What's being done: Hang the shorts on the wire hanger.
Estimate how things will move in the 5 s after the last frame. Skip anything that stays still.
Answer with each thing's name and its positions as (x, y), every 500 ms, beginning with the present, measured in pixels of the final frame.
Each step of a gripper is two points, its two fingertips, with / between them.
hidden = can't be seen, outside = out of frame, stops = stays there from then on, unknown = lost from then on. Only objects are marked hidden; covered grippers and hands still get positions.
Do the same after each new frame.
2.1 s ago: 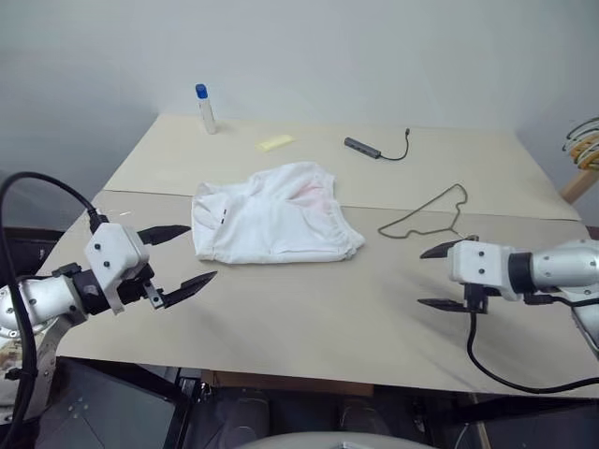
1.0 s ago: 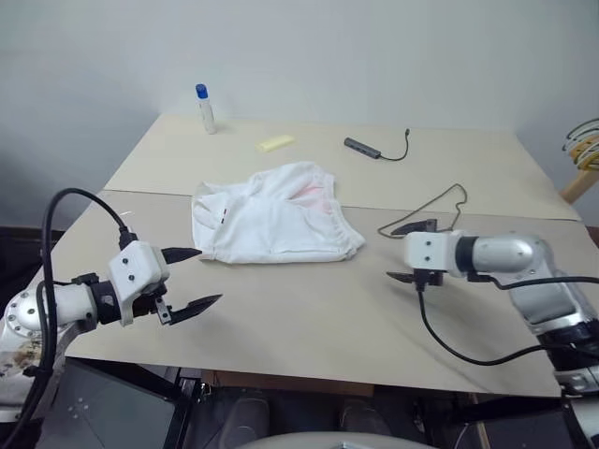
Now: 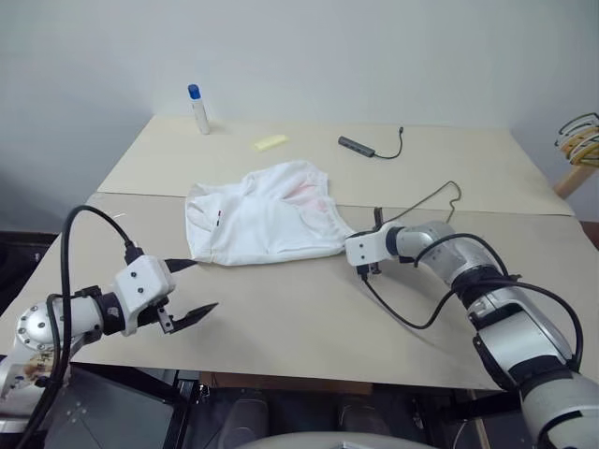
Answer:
white shorts: (270, 217) (270, 218) (270, 217) (269, 229) (269, 262) (267, 284) (266, 289) (265, 295) (262, 298) stops
green wire hanger: (432, 215) (432, 215) (432, 215) (432, 215) (432, 215) (432, 215) (429, 213) (426, 212) (422, 210) (434, 216) (447, 224)
left gripper: (197, 262)/(219, 303) (200, 242)/(221, 276) (211, 249)/(223, 266) (215, 283)/(216, 287) (206, 353)/(205, 358) (192, 390)/(192, 399) (196, 328)/(203, 352) (200, 266)/(213, 306) (210, 246)/(224, 292) (211, 253)/(223, 298) (211, 256)/(224, 300)
right gripper: (345, 239)/(347, 246) (347, 244)/(348, 249) (349, 246)/(350, 251) (355, 262)/(356, 266) (366, 298)/(367, 303) (371, 318)/(372, 323) (369, 278)/(370, 283) (366, 238)/(369, 243) (361, 226)/(364, 230) (380, 241)/(382, 246) (419, 245)/(421, 252)

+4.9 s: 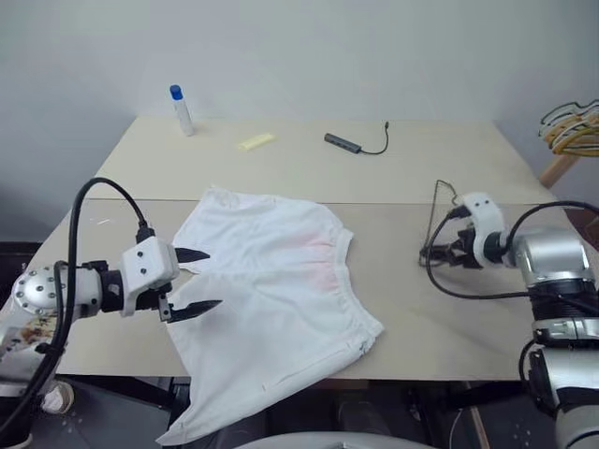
green wire hanger: (447, 224) (447, 224) (447, 224) (442, 224) (424, 211) (331, 145) (298, 156) (284, 152) (266, 147) (243, 134) (239, 128)
left gripper: (211, 256)/(223, 300) (214, 253)/(226, 297) (216, 253)/(228, 297) (218, 254)/(231, 298) (228, 223)/(251, 259) (294, 156)/(299, 157) (290, 152)/(295, 152) (273, 154)/(276, 156) (254, 156)/(257, 159) (227, 155)/(230, 160) (216, 148)/(219, 152)
right gripper: (419, 251)/(421, 255) (417, 221)/(421, 239) (416, 224)/(417, 238) (425, 231)/(427, 236) (415, 227)/(416, 232) (341, 193)/(341, 196) (320, 209)/(319, 212) (340, 209)/(335, 223) (363, 212)/(353, 238) (349, 239)/(350, 264) (310, 252)/(314, 273)

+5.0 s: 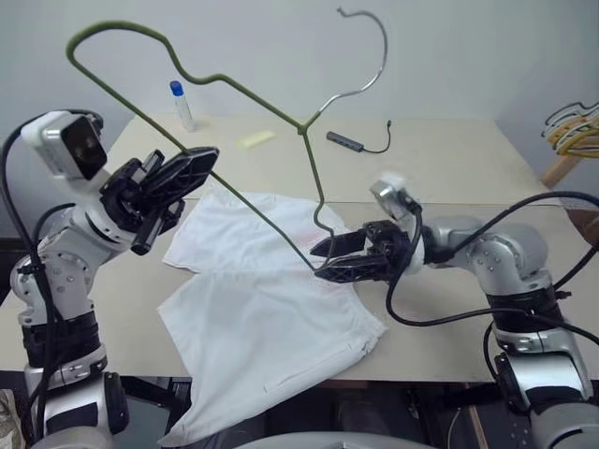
green wire hanger: (239, 128) (253, 138) (256, 150) (348, 193) (410, 265) (418, 283) (404, 283) (389, 275) (373, 253) (362, 230) (332, 217)
left gripper: (216, 148)/(219, 152) (229, 155)/(232, 159) (238, 160)/(237, 173) (246, 223)/(261, 255) (251, 236)/(263, 270) (254, 236)/(265, 272) (256, 235)/(268, 270) (256, 235)/(270, 270) (257, 232)/(272, 267) (251, 206)/(267, 244) (226, 129)/(243, 179)
right gripper: (310, 252)/(314, 273) (308, 260)/(309, 269) (309, 263)/(308, 267) (370, 275)/(370, 279) (431, 323)/(431, 327) (442, 340)/(442, 344) (432, 339)/(432, 342) (419, 328)/(419, 331) (401, 304)/(402, 308) (391, 283)/(392, 287) (375, 264)/(376, 268)

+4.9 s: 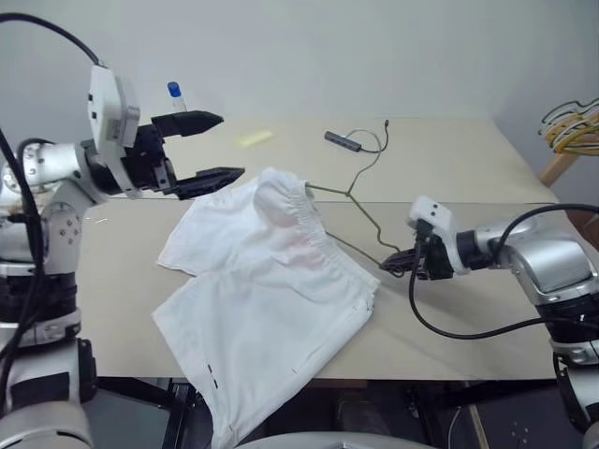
white shorts: (262, 294) (253, 301) (248, 305) (244, 308) (244, 307) (243, 306) (237, 304) (239, 303) (255, 302) (270, 301) (278, 300)
green wire hanger: (341, 215) (299, 224) (284, 235) (285, 235) (285, 230) (287, 218) (284, 203) (283, 201) (283, 208) (282, 214) (282, 218)
left gripper: (224, 119)/(245, 170) (236, 167)/(236, 213) (262, 199)/(256, 239) (261, 220)/(258, 239) (256, 223)/(259, 229) (250, 213)/(254, 221) (244, 197)/(249, 206) (243, 196)/(248, 205) (241, 203)/(246, 212) (242, 209)/(246, 218) (243, 213)/(247, 221)
right gripper: (379, 265)/(380, 268) (359, 263)/(360, 267) (352, 268)/(353, 271) (354, 268)/(355, 272) (356, 256)/(355, 263) (393, 201)/(373, 232) (377, 270)/(358, 286) (344, 279)/(331, 289) (363, 263)/(359, 269) (380, 256)/(379, 259) (388, 254)/(388, 257)

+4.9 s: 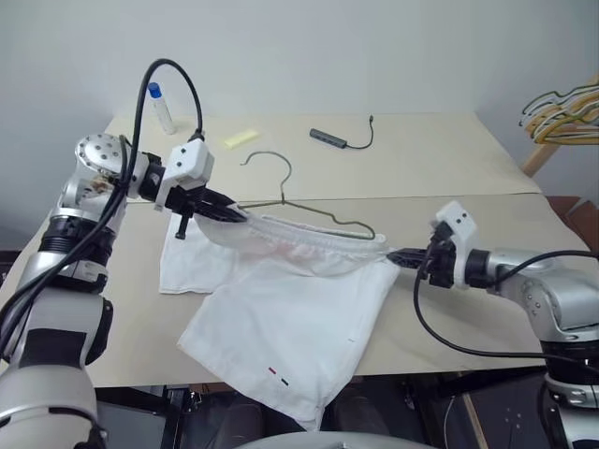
white shorts: (276, 300) (285, 298) (285, 291) (287, 292) (288, 292) (289, 293) (289, 294) (335, 283) (393, 269) (464, 252) (506, 250)
green wire hanger: (282, 216) (283, 224) (284, 224) (288, 223) (292, 222) (295, 222) (296, 224) (368, 224) (458, 224) (541, 218) hidden
left gripper: (243, 211)/(247, 220) (243, 218)/(246, 225) (244, 218)/(248, 225) (248, 217)/(252, 224) (251, 215)/(255, 223) (255, 213)/(258, 223) (260, 205)/(260, 223) (269, 185)/(276, 213) (279, 162)/(295, 199) (287, 146)/(305, 189) (282, 137)/(301, 182)
right gripper: (387, 254)/(387, 258) (396, 250)/(396, 254) (379, 223)/(379, 226) (371, 222)/(368, 234) (364, 222)/(357, 242) (359, 222)/(346, 250) (352, 233)/(342, 247) (405, 236)/(398, 247) (473, 239)/(468, 248) (528, 239)/(526, 245) outside

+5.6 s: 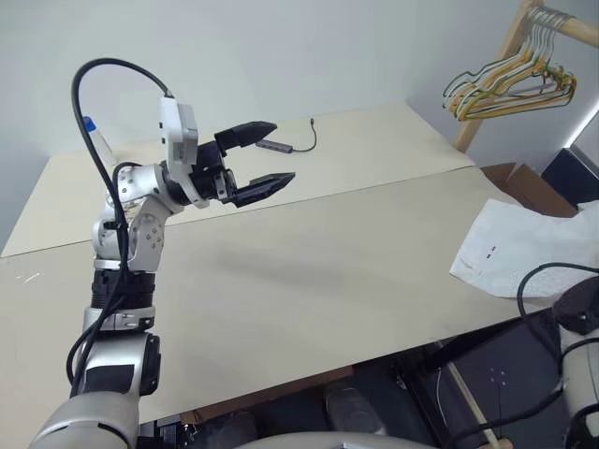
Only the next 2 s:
white shorts: (557, 248) (557, 249) (556, 250) (563, 265) (573, 288)
left gripper: (277, 125)/(296, 174) (280, 127)/(296, 176) (279, 129)/(295, 179) (245, 157)/(266, 199) (219, 181)/(243, 217)
right gripper: outside outside outside (455, 131)/(510, 105) (425, 152)/(473, 131)

